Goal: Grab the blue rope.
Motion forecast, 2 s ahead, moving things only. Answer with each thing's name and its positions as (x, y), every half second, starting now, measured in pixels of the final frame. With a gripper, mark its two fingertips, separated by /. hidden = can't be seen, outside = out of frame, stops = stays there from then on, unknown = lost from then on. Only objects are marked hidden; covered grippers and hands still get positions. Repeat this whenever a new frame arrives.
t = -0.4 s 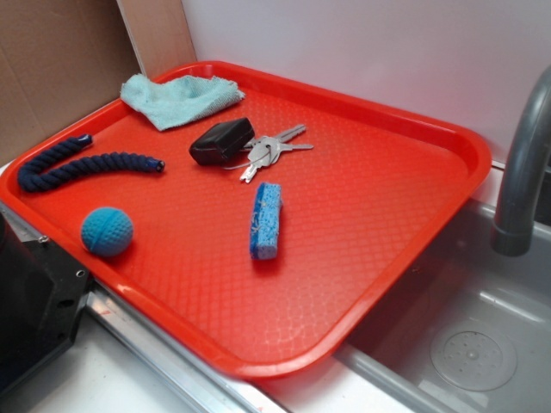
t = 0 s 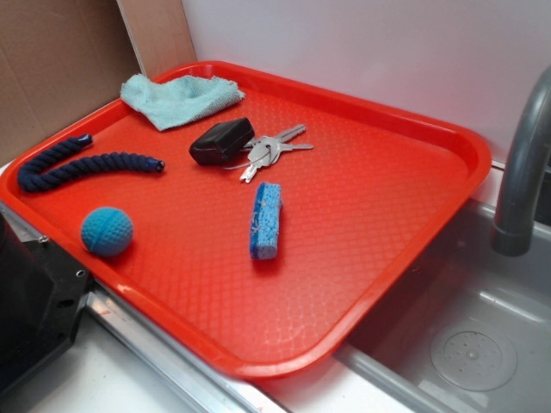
robot's right gripper: outside (102, 20)/(121, 54) (115, 70)/(112, 103) (129, 130)/(124, 165) (134, 156)/(128, 187)

